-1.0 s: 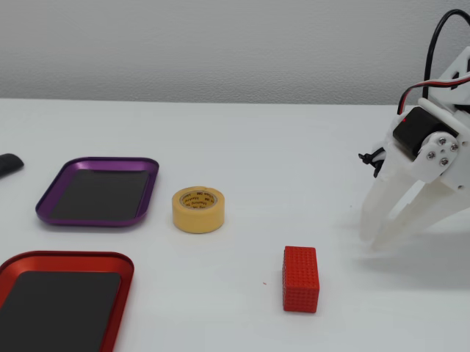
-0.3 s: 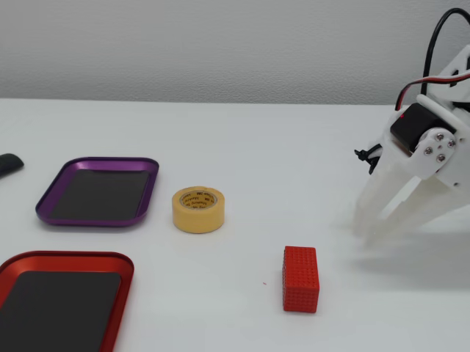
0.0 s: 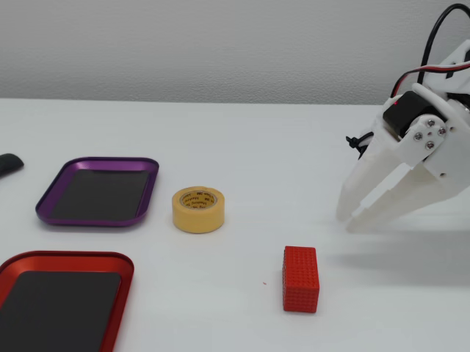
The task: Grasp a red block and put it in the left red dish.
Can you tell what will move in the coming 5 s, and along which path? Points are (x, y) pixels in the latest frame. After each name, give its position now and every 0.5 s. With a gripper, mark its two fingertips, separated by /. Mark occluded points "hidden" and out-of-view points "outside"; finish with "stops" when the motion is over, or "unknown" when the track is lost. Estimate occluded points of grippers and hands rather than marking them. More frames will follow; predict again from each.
red block: (300, 279) (300, 279) (300, 279) (300, 279) (300, 279) (277, 238) (247, 186) (161, 161) (91, 209) (56, 294) (37, 329)
white robot gripper: (341, 219)/(350, 230) (325, 214)/(374, 226) (298, 251)/(381, 251) (256, 243)/(343, 257) (260, 262)/(343, 275) (241, 227)/(314, 240) (214, 177)/(275, 191) (129, 147)/(187, 171) (63, 186)/(121, 212) (37, 262)/(92, 278) (11, 214)/(84, 243)

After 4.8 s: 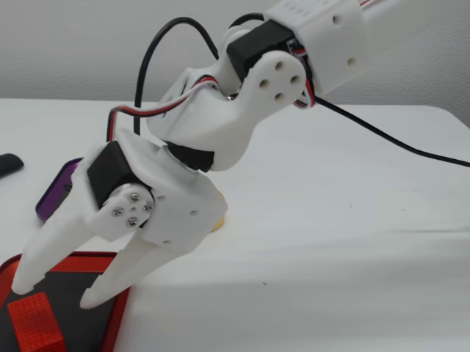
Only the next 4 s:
white robot gripper: (18, 291)/(84, 305) (0, 99)/(84, 150) (131, 16)/(245, 42) (195, 75)/(288, 103) (259, 134)/(331, 165) (324, 193)/(375, 226) (339, 209)/(374, 233) (355, 226)/(373, 240) (364, 236)/(372, 244)

